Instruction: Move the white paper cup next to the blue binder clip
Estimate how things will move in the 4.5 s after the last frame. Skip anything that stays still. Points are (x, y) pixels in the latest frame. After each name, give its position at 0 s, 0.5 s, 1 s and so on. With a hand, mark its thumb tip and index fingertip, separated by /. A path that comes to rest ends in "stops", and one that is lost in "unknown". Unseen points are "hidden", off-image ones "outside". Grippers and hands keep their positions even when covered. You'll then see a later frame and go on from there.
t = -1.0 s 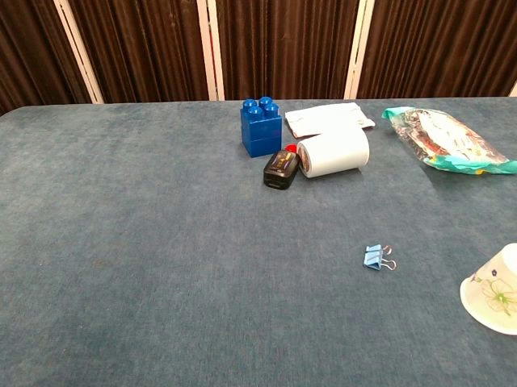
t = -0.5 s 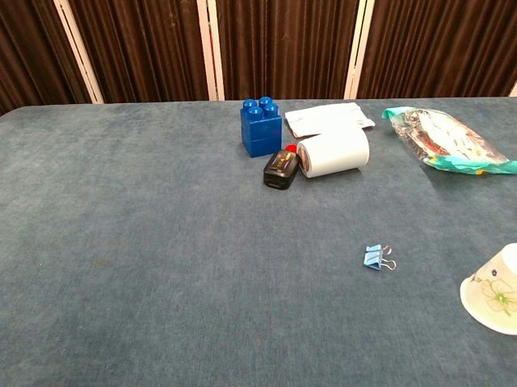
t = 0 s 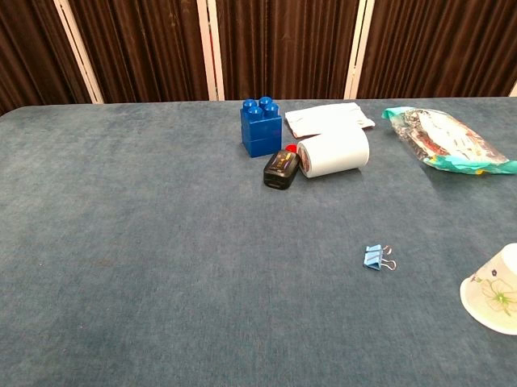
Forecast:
white paper cup with flower print: (504, 289) (504, 289) (504, 289) (505, 290) (509, 295) (507, 290) (473, 221) (423, 229) (400, 235) (388, 237)
right five-fingered robot hand: outside outside (515, 278)/(490, 186) (515, 298)/(484, 215) (515, 307)/(494, 252) (515, 304)/(497, 262) (494, 234)/(466, 198) (437, 239)/(414, 206) (412, 246)/(393, 212) (408, 259)/(370, 187)

